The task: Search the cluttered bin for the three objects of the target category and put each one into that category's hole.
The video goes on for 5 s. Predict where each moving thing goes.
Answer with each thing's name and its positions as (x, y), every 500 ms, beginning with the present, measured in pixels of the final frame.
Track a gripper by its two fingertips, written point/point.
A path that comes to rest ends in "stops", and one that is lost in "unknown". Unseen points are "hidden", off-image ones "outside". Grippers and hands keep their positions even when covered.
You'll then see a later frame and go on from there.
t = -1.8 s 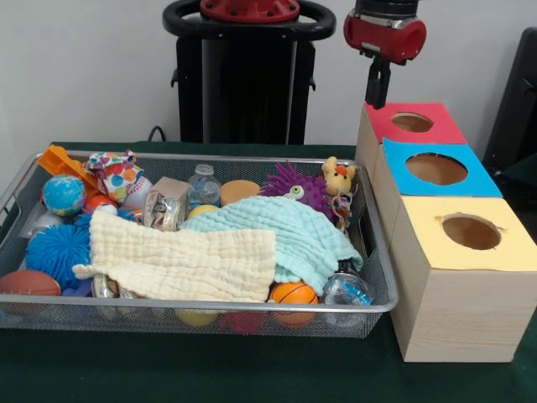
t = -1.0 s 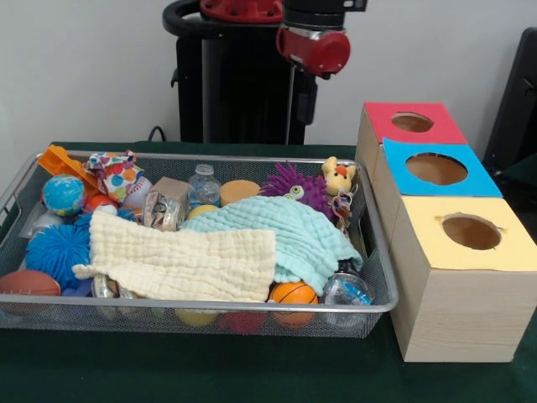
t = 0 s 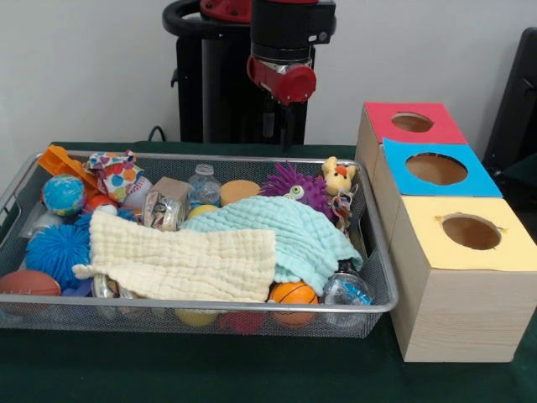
yellow plush toy: (338, 177) (338, 177) (338, 177) (338, 177) (335, 177) (329, 176) (326, 178) (326, 178) (329, 173) (340, 162) (347, 145)
gripper: (279, 144)/(264, 133) (284, 144)/(269, 133) (304, 143)/(287, 133) (335, 150)/(315, 141) (346, 173)/(325, 164) (337, 184)/(318, 175) (319, 183)/(317, 183) (320, 183)/(319, 182) (324, 179)/(324, 179) (339, 168)/(338, 168) (341, 149)/(341, 149)

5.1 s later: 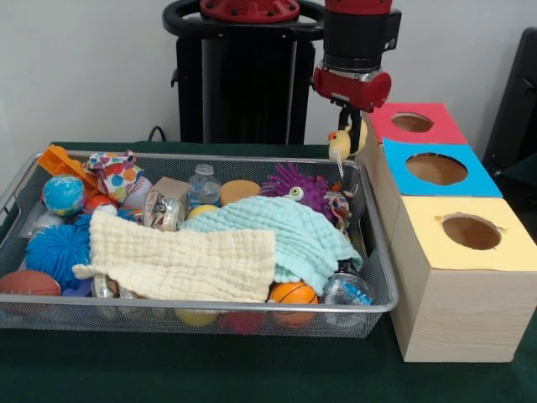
yellow plush toy: (347, 140) (346, 122) (357, 103) (364, 112) (363, 126) (361, 126) (357, 119) (349, 107) (357, 91) (367, 75) (370, 67)
gripper: (342, 146)/(342, 146) (339, 126)/(339, 126) (349, 108)/(349, 108) (358, 116)/(357, 116) (358, 133)/(358, 133) (356, 131)/(356, 131) (355, 124)/(354, 124) (341, 112)/(341, 112) (352, 94)/(352, 94) (367, 77)/(367, 76) (363, 68)/(363, 68)

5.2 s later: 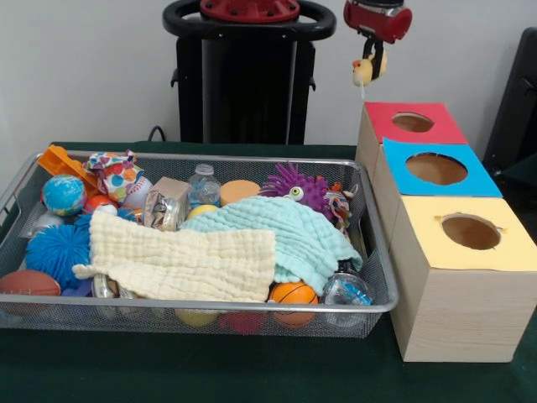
yellow plush toy: (369, 68) (382, 84) (391, 98) (394, 100) (401, 106) (405, 111) (406, 117) stops
gripper: (363, 69)/(363, 69) (372, 83)/(372, 83) (384, 100)/(384, 100) (387, 105)/(387, 105) (390, 108)/(390, 107) (396, 114)/(396, 114) (395, 118)/(395, 117) (401, 117)/(401, 117) (403, 120)/(402, 120) (404, 121)/(402, 119) (408, 126)/(400, 114)

